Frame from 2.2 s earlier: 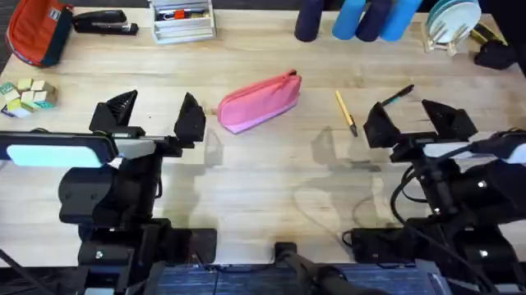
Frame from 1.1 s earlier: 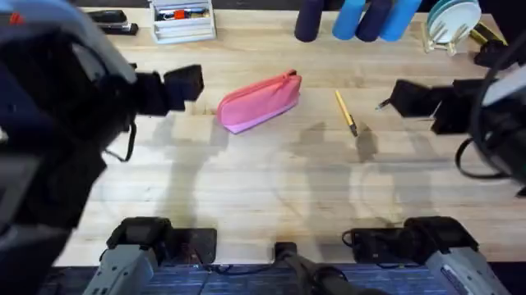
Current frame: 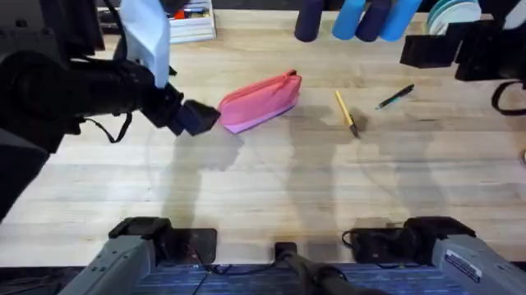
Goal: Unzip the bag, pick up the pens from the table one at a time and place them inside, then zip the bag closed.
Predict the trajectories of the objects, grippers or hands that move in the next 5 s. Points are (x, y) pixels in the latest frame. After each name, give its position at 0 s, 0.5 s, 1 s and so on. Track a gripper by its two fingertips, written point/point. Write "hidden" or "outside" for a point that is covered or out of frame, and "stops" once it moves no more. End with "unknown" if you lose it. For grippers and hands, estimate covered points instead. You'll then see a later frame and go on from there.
robot's left gripper: (179, 74)/(213, 106) (191, 83)/(218, 118) (196, 93)/(221, 125) (213, 96)/(233, 122) (219, 98)/(234, 119) (221, 96)/(232, 111) (228, 106)/(228, 106) stops
robot's right gripper: (412, 46)/(468, 44) (412, 46)/(468, 44) (412, 46)/(468, 44) (412, 46)/(468, 44) (412, 46)/(468, 44) (412, 47)/(468, 45) (411, 47)/(468, 45) (380, 47)/(422, 48) (355, 45)/(386, 62) (355, 41)/(381, 69) (296, 55)/(329, 71)

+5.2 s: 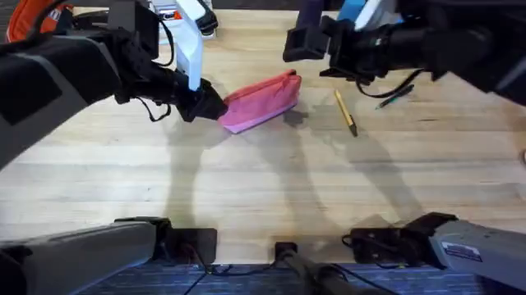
robot's left gripper: (228, 106)/(228, 106) (228, 106)/(228, 106) (228, 106)/(228, 106) (228, 106)/(228, 106) (228, 106)/(228, 106) (227, 106)/(227, 106) (227, 106)/(227, 106) (226, 106)/(226, 106) (226, 104)/(226, 104) (219, 92)/(234, 114) (217, 91)/(236, 117)
robot's right gripper: (287, 55)/(321, 69) (271, 69)/(303, 80) (267, 70)/(295, 81) (275, 78)/(285, 82) (281, 80)/(282, 80) (268, 75)/(268, 75) (233, 99)/(233, 99) (226, 102)/(226, 102) (227, 112)/(256, 82) (247, 79)/(280, 53) (257, 79)/(290, 51)

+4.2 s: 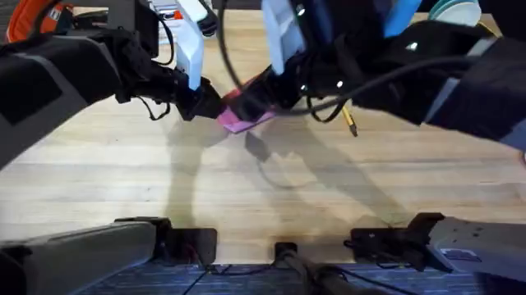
robot's left gripper: (226, 103)/(227, 104) (217, 90)/(236, 116) (216, 91)/(235, 117) (211, 76)/(231, 103) (201, 59)/(223, 98) stops
robot's right gripper: (237, 96)/(269, 68) (252, 83)/(285, 58) (259, 62)/(294, 33) (258, 61)/(287, 27) (276, 44)/(284, 34) (279, 42)/(279, 42) (271, 69)/(271, 69) (267, 76)/(267, 76) (266, 89)/(266, 89) (272, 107)/(260, 72) (271, 106)/(262, 70)

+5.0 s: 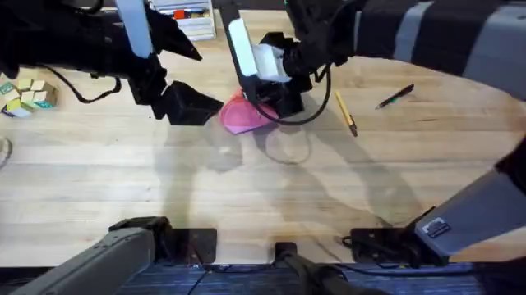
robot's right gripper: (271, 106)/(262, 70) (270, 79)/(277, 33) (312, 80)/(341, 38) (328, 90)/(364, 59) (356, 83)/(400, 66) (357, 83)/(401, 68) (348, 90)/(389, 77) (334, 88)/(371, 78) (328, 100)/(362, 93) (327, 109)/(359, 103) (345, 105)/(346, 105)

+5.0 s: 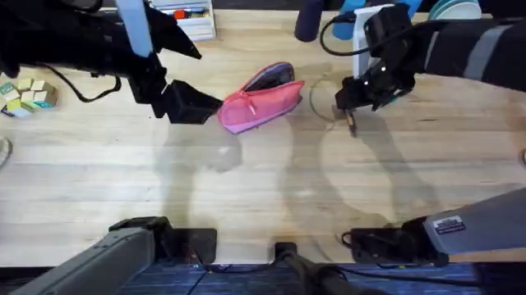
yellow pen: (348, 113) (349, 101) (353, 80) (335, 59) (315, 56) (298, 67) (282, 82) (272, 89) (265, 94) hidden hidden
robot's right gripper: (345, 105)/(346, 105) (346, 104)/(346, 104) (352, 66)/(352, 66) (330, 49)/(330, 49) (300, 54)/(300, 54) (277, 72)/(277, 72) (273, 84)/(273, 84) (259, 94)/(259, 94) (257, 97)/(257, 97) (256, 89)/(256, 89) (256, 87)/(256, 87)

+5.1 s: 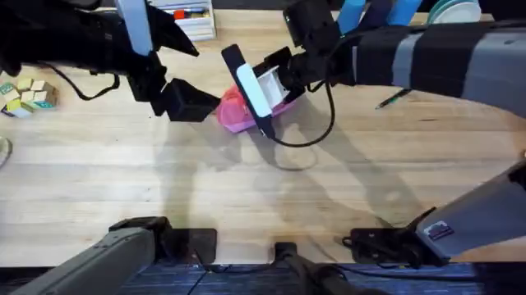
robot's right gripper: (256, 88)/(255, 87) (260, 98)/(245, 62) (269, 74)/(270, 26) (305, 39)/outside (369, 42)/(424, 21) (416, 52)/(475, 57) (445, 60)/(504, 76) (458, 61)/(511, 85) (417, 65)/(456, 87) (397, 79)/(429, 101) (389, 83)/(417, 104)

